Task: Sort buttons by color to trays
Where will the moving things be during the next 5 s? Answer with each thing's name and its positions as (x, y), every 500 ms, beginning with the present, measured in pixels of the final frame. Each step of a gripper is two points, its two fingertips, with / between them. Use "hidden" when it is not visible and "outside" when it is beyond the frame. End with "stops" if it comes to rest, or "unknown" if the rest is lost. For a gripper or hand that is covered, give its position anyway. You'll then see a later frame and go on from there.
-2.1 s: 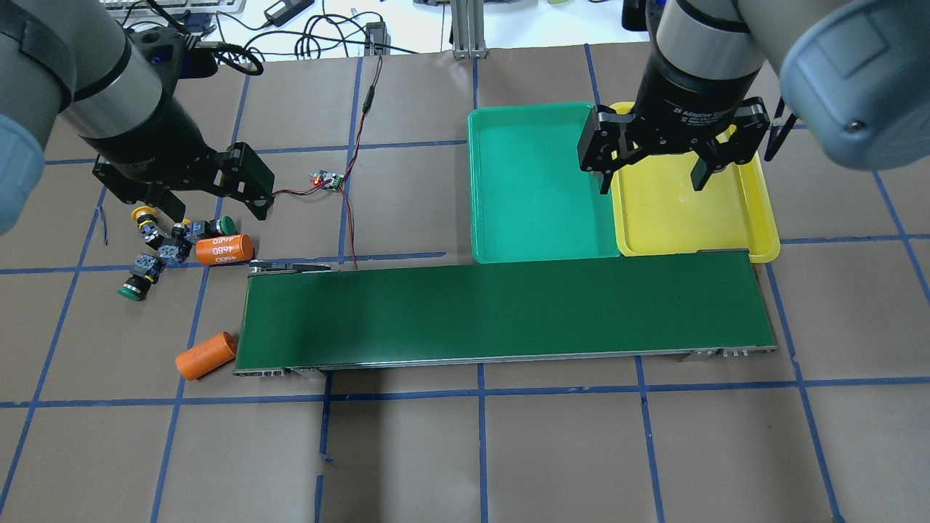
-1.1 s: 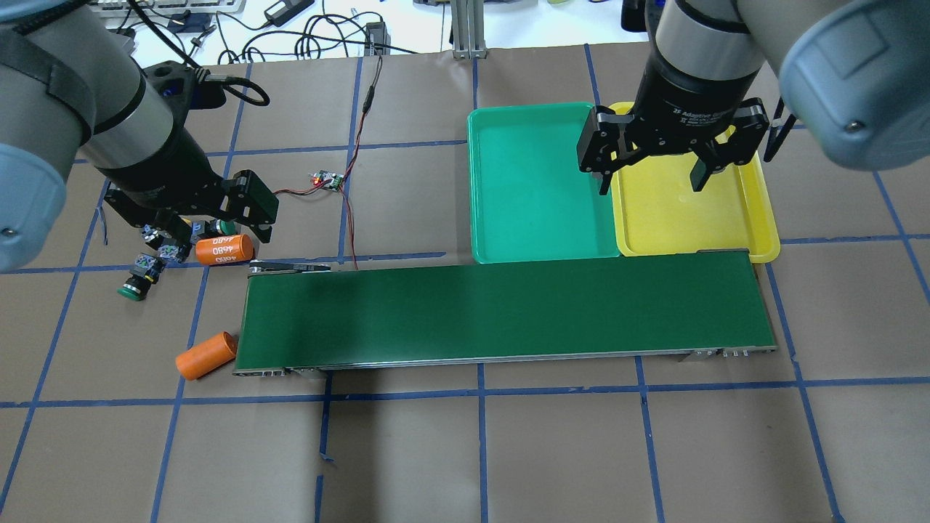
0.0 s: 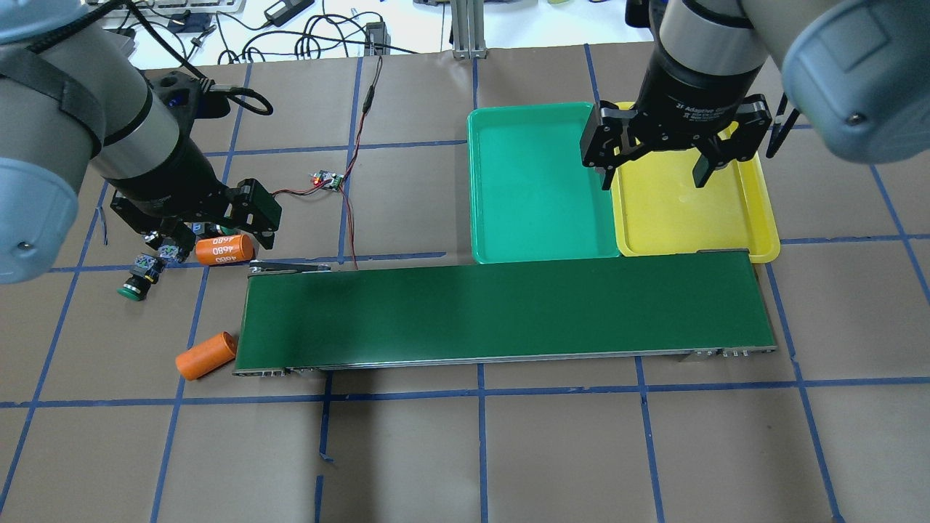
robot's left gripper: (197, 244)/(269, 242) (200, 238)/(270, 236) (152, 235)/(217, 223) (158, 217)/(215, 205) (177, 216)/(229, 210) (188, 221)/(238, 218) (192, 229)/(241, 225) (195, 233)/(243, 229) (196, 236)/(244, 231) (200, 244)/(248, 239) (201, 243)/(245, 239)
robot's right gripper: (608, 181)/(693, 180) (627, 163)/(713, 164) (629, 162)/(714, 164) (628, 164)/(714, 166) stops

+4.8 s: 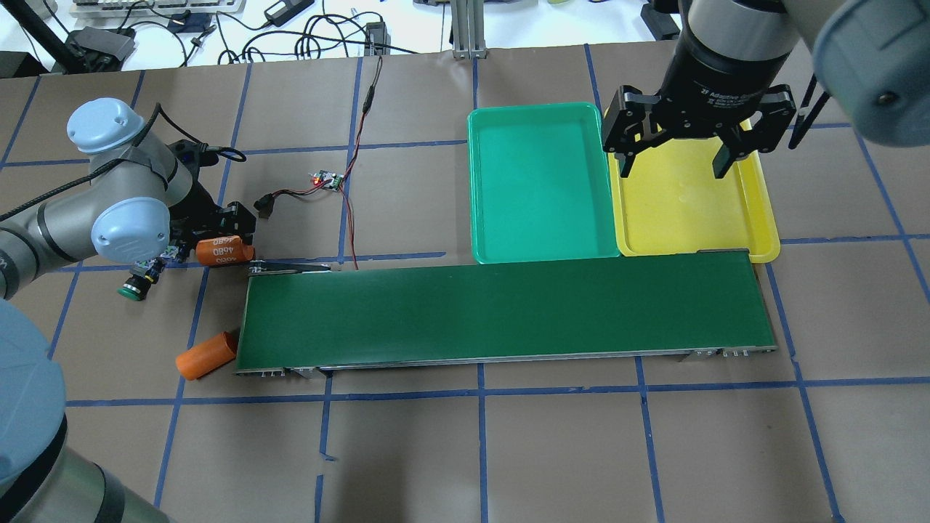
orange cylinder with white print: (224, 250) (214, 240) (205, 231) (243, 255) (260, 294) (269, 310) (278, 311) (289, 311) (300, 311) (310, 311) (320, 310)
robot's left gripper: (203, 246)/(248, 241) (192, 235)/(237, 231) (181, 228)/(229, 223) (223, 259)/(275, 255) (240, 300)/(293, 298) (243, 302)/(294, 304) (244, 300)/(299, 301) (210, 262)/(270, 262) (133, 272)/(194, 259) (148, 318)/(203, 301) (165, 342)/(218, 323)

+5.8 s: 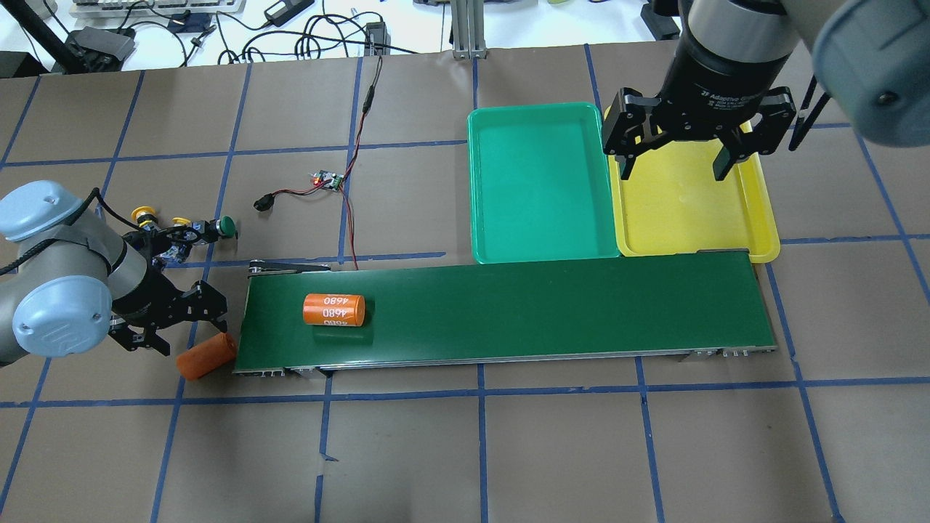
orange cylinder with white print: (334, 309) (342, 309) (354, 308) (364, 308) (374, 308) (384, 307) (395, 306) (406, 306) (417, 305) (428, 305) (439, 304)
plain orange cylinder: (206, 356) (206, 356) (206, 356) (206, 356) (206, 356) (200, 348) (201, 338) (226, 325) (252, 311) (275, 301) (289, 302)
robot's left gripper: (172, 349)/(224, 328) (173, 352)/(225, 328) (178, 355)/(229, 331) (179, 355)/(229, 331) (179, 357)/(230, 333) (182, 357)/(230, 335) (162, 333)/(211, 312) (146, 282)/(199, 269) (206, 268)/(259, 263) (249, 297)/(301, 291) (243, 287)/(300, 281)

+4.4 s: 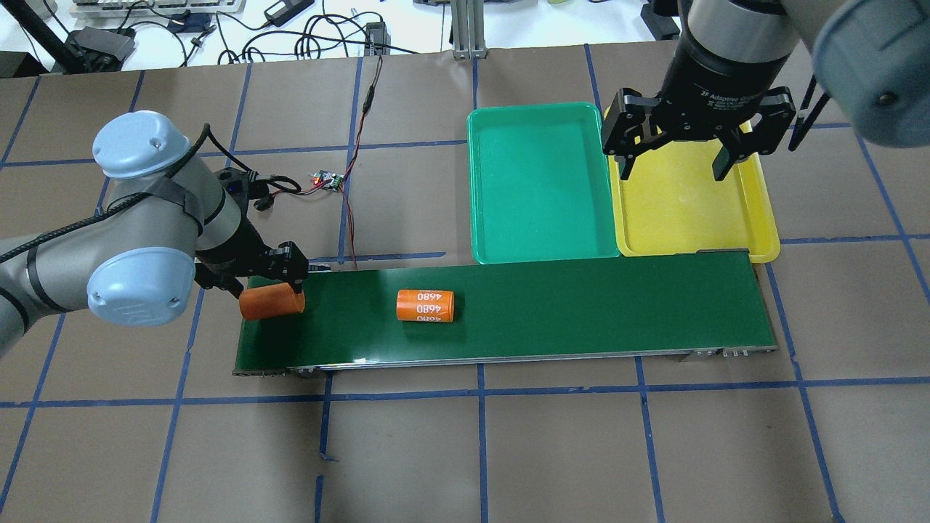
orange cylinder with white print: (426, 305) (437, 305) (448, 304) (459, 304) (471, 304) (480, 303) (490, 302) (501, 302) (515, 301) (528, 301) (539, 300)
plain orange cylinder: (272, 301) (286, 302) (301, 304) (315, 305) (327, 304) (336, 304) (346, 304) (357, 304) (370, 303) (382, 302) (394, 302)
green push button: hidden hidden hidden (141, 278) (141, 278) (141, 278) (140, 277) (139, 276) (170, 268) (236, 289) (269, 307)
robot's left gripper: (243, 291)/(295, 286) (248, 294)/(305, 289) (182, 260)/(242, 253) (107, 251)/(164, 249) (97, 260)/(145, 265) (110, 262)/(153, 272) (132, 269)/(165, 278) (135, 270)/(153, 273) (162, 258)/(185, 256) (241, 281)/(265, 277) (250, 304)/(285, 298)

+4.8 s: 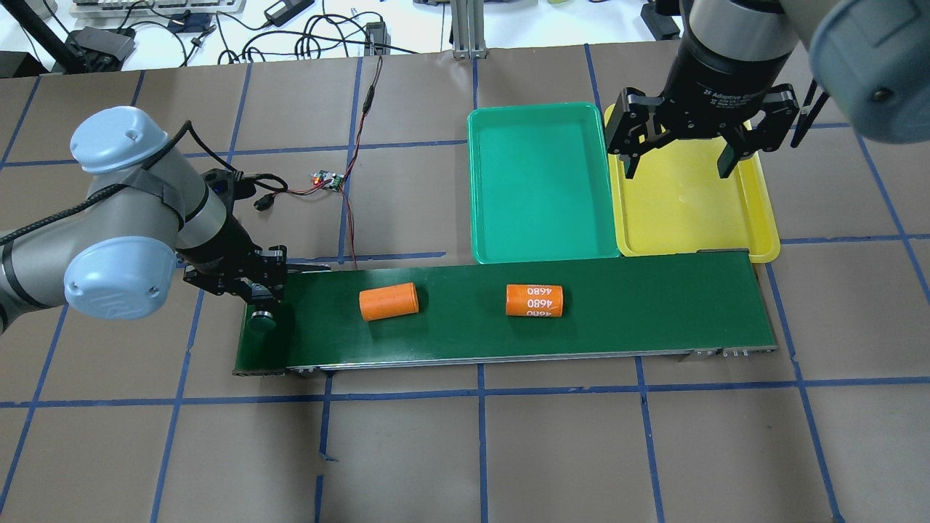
orange cylinder with white print: (535, 301) (546, 300) (557, 299) (569, 299) (581, 298) (593, 298) (604, 296) (616, 296) (625, 295) hidden hidden
plain orange cylinder: (389, 302) (401, 301) (412, 301) (423, 300) (434, 300) (446, 299) (457, 299) (469, 298) (479, 298) (491, 297) (503, 296)
green push button: (262, 305) (280, 310) (297, 315) (309, 315) (321, 314) (332, 314) (343, 312) (354, 312) (364, 312) (376, 311) (389, 311)
yellow push button: hidden hidden (150, 227) (150, 227) (150, 227) (150, 227) (150, 227) (152, 214) (184, 212) (231, 272) (262, 304)
robot's left gripper: (255, 299)/(280, 295) (221, 282)/(278, 271) (148, 228)/(204, 221) (97, 201)/(150, 195) (110, 195)/(158, 186) (123, 213)/(169, 203) (114, 227)/(155, 216) (131, 211)/(153, 206) (179, 211)/(204, 209) (230, 277)/(255, 278) (249, 293)/(273, 295)
robot's right gripper: (631, 171)/(717, 172) (637, 219)/(716, 216) (622, 270)/(691, 271) (621, 279)/(687, 275) (666, 270)/(726, 252) (752, 274)/(794, 243) (768, 276)/(783, 228) (691, 259)/(690, 204) (611, 283)/(606, 226) (578, 294)/(575, 238) (571, 294)/(568, 235)

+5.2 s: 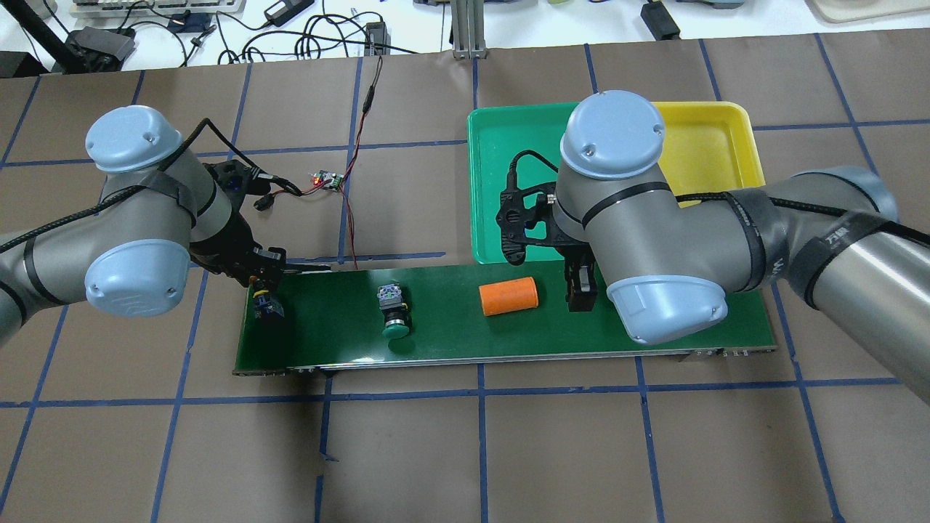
plain orange cylinder: (509, 296) (520, 295) (531, 295) (542, 295) (555, 294) (568, 294) (581, 292) (593, 292) (605, 292) (617, 291) (628, 291)
green push button: (394, 311) (404, 311) (416, 310) (427, 310) (439, 309) (452, 308) (465, 308) (478, 307) (489, 306) (500, 306) (510, 305)
yellow push button: (266, 299) (282, 291) (293, 290) (304, 289) (316, 289) (329, 289) (341, 288) (353, 286) (364, 286) (374, 286) (384, 286)
yellow push button: hidden hidden hidden (174, 241) (173, 241) (172, 241) (163, 231) (192, 235) (223, 262) (254, 293) (280, 320)
robot's left gripper: (251, 283)/(275, 286) (224, 262)/(278, 269) (151, 226)/(208, 230) (120, 230)/(170, 236) (136, 243)/(180, 250) (148, 247)/(182, 252) (149, 239)/(167, 241) (173, 244)/(194, 244) (235, 293)/(259, 290) (255, 327)/(280, 325) (220, 301)/(276, 296)
robot's right gripper: (573, 295)/(569, 237) (585, 298)/(576, 241) (627, 302)/(616, 243) (654, 335)/(645, 275) (652, 338)/(645, 279) (646, 338)/(641, 278) (626, 337)/(643, 281) (602, 326)/(647, 291) (595, 311)/(655, 304) stops

